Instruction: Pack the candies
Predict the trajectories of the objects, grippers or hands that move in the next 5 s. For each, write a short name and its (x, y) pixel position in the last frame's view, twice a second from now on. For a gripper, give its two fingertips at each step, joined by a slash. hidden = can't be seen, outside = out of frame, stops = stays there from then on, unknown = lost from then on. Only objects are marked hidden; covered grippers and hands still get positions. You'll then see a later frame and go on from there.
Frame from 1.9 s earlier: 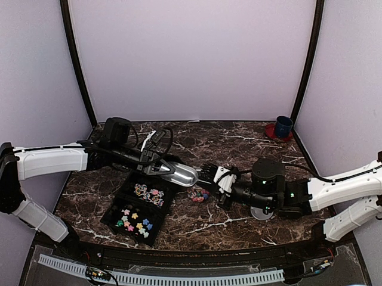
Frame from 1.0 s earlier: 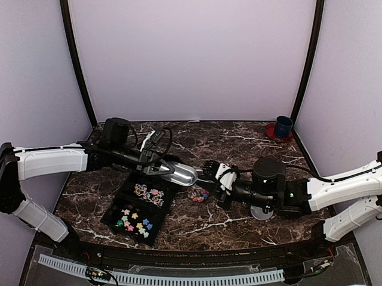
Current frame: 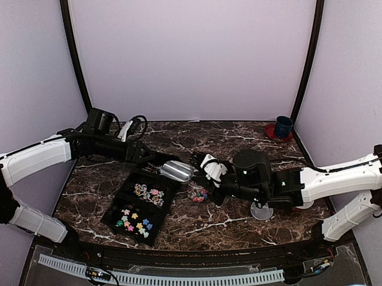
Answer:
metal scoop: (180, 172) (179, 167) (177, 167) (177, 166) (177, 160) (178, 154) (185, 150) (189, 153) (188, 161) (182, 168) (172, 172)
black three-compartment candy tray: (144, 197) (144, 197) (144, 197) (143, 199) (143, 200) (144, 198) (153, 195) (158, 195) (154, 196) (149, 196) (145, 197)
clear plastic jar: (199, 187) (199, 187) (199, 187) (199, 187) (199, 187) (199, 187) (202, 187) (211, 188) (222, 190) (226, 191) (226, 191)
robot's left gripper: (142, 156)/(154, 156) (128, 171)/(143, 174) (131, 183)/(138, 185) (133, 186)/(135, 186) (133, 191)/(134, 191) (133, 191)/(135, 191) (142, 188)/(144, 187) (165, 189)/(167, 189) (145, 183)/(147, 184) (140, 182)/(142, 183) (137, 181)/(138, 182)
robot's right gripper: (193, 178)/(194, 176) (192, 171)/(193, 169) (186, 167)/(187, 165) (187, 168)/(188, 166) (185, 161)/(186, 159) (185, 156)/(187, 155) (195, 154)/(197, 152) (201, 151)/(203, 149) (204, 158)/(205, 157) (198, 171)/(199, 169) (186, 173)/(187, 171)

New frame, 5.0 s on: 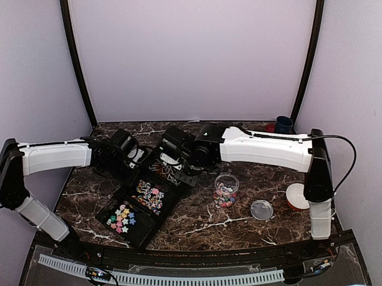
metal scoop: (172, 172) (165, 174) (160, 168) (161, 159) (163, 155) (167, 155) (171, 153) (179, 143) (196, 132) (220, 142) (234, 167)
black three-compartment candy tray: (145, 197) (142, 200) (140, 195) (144, 185) (146, 182) (149, 181) (150, 180) (150, 178) (149, 177) (145, 177) (143, 179)
robot's left gripper: (137, 181)/(139, 182) (134, 184)/(136, 185) (132, 179)/(134, 180) (136, 171)/(138, 172) (136, 167)/(138, 167) (137, 168)/(139, 168) (139, 167)/(141, 168) (139, 167)/(141, 167) (138, 166)/(139, 166) (132, 164)/(134, 164) (130, 168)/(132, 168)
robot's right gripper: (187, 173)/(188, 172) (177, 177)/(178, 175) (171, 173)/(172, 171) (167, 164)/(168, 163) (169, 161)/(171, 159) (174, 163)/(175, 161) (179, 160)/(180, 159) (183, 152)/(185, 151) (200, 142)/(201, 141) (231, 147)/(233, 146) (243, 178)/(245, 177)

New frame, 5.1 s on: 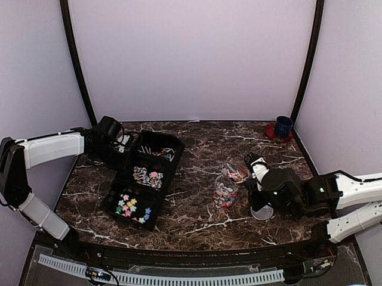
metal scoop: (237, 175) (239, 180) (239, 185) (237, 188) (234, 189) (227, 183) (213, 171) (199, 156) (200, 156) (188, 161) (180, 167)
black three-compartment candy tray: (143, 179) (143, 180) (143, 181) (143, 181) (143, 181) (142, 181) (141, 181) (139, 187) (139, 191) (142, 197) (142, 201)
clear plastic jar: (226, 191) (226, 191) (226, 191) (226, 191) (226, 191) (223, 188) (213, 180) (202, 170) (199, 167) stops
robot's left gripper: (130, 168)/(132, 168) (130, 168)/(132, 168) (130, 169)/(132, 169) (130, 169)/(132, 169) (130, 169)/(132, 170) (129, 170)/(131, 170) (128, 168)/(130, 168) (124, 176)/(126, 177) (124, 179)/(126, 179) (128, 186)/(130, 186) (135, 197)/(136, 197)
robot's right gripper: (245, 182)/(247, 181) (247, 186)/(249, 185) (248, 194)/(250, 193) (246, 194)/(248, 193) (244, 193)/(245, 192) (238, 185)/(240, 184) (222, 176)/(224, 174) (205, 159)/(207, 158) (212, 156)/(213, 155) (191, 160)/(192, 158) (184, 154)/(185, 152)

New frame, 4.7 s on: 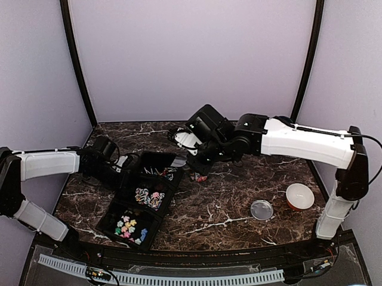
metal scoop: (181, 161) (180, 170) (180, 179) (168, 177) (158, 177) (150, 176) (149, 175) (155, 177) (158, 176) (161, 175) (162, 173)
black three-compartment candy tray: (143, 200) (142, 202) (140, 205) (141, 201) (139, 203) (136, 205) (134, 203) (135, 203) (136, 202) (138, 201) (139, 199)
robot's left gripper: (132, 189)/(133, 189) (132, 196)/(134, 196) (130, 194)/(132, 195) (129, 188)/(131, 189) (127, 189)/(129, 189) (126, 191)/(127, 192) (123, 190)/(125, 190) (125, 189)/(127, 190) (127, 188)/(129, 188) (128, 187)/(130, 188) (130, 186)/(132, 187)
robot's right gripper: (189, 161)/(190, 159) (185, 154)/(186, 153) (187, 174)/(188, 172) (175, 174)/(176, 172) (169, 175)/(170, 174) (157, 179)/(157, 177) (154, 181)/(155, 179) (161, 183)/(162, 182) (166, 183)/(167, 181) (169, 182)/(170, 180) (171, 178)/(172, 176)

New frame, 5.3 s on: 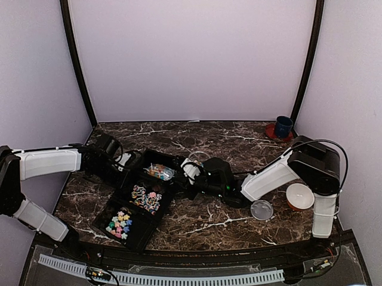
metal scoop: (164, 173) (164, 165) (180, 154) (197, 154) (208, 161) (211, 160) (210, 158) (209, 159) (199, 157) (184, 153) (182, 157)
black three-compartment candy tray: (140, 199) (140, 199) (140, 199) (141, 199) (141, 199) (141, 199) (141, 199) (141, 199) (143, 201) (148, 206) (148, 207)
robot's left gripper: (130, 186)/(132, 187) (130, 186)/(132, 187) (130, 186)/(132, 187) (129, 186)/(131, 186) (129, 185)/(131, 186) (129, 185)/(131, 186) (129, 185)/(131, 186) (129, 185)/(131, 186) (130, 186)/(132, 186) (139, 197)/(141, 197) (139, 198)/(140, 198)
robot's right gripper: (173, 179)/(174, 177) (173, 171)/(174, 170) (186, 163)/(187, 161) (208, 161)/(210, 160) (219, 164)/(221, 163) (221, 162)/(223, 161) (220, 158)/(222, 156) (219, 159)/(221, 158) (206, 156)/(207, 154) (193, 151)/(194, 149) (191, 156)/(192, 155)

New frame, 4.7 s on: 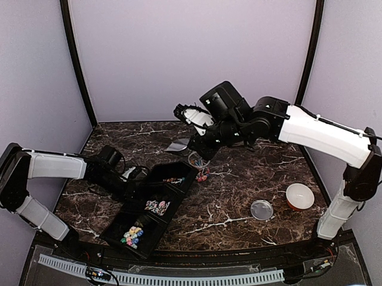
metal scoop: (180, 145) (184, 167) (181, 178) (171, 181) (160, 181) (156, 180) (157, 180) (159, 181) (160, 181) (164, 181) (168, 177)
black three-compartment candy tray: (150, 208) (146, 207) (144, 207) (144, 208) (143, 209) (140, 208) stops
robot's left gripper: (142, 202)/(144, 201) (135, 195)/(136, 195) (135, 195)/(136, 196) (135, 196)/(137, 196) (134, 196)/(136, 196) stops
robot's right gripper: (189, 147)/(191, 145) (192, 165)/(193, 163) (185, 175)/(186, 173) (177, 179)/(178, 177) (165, 182)/(166, 180) (165, 185)/(165, 183) (167, 188)/(168, 186) (171, 189)/(172, 188) (171, 188)/(172, 186) (172, 187)/(173, 185) (178, 184)/(179, 182)

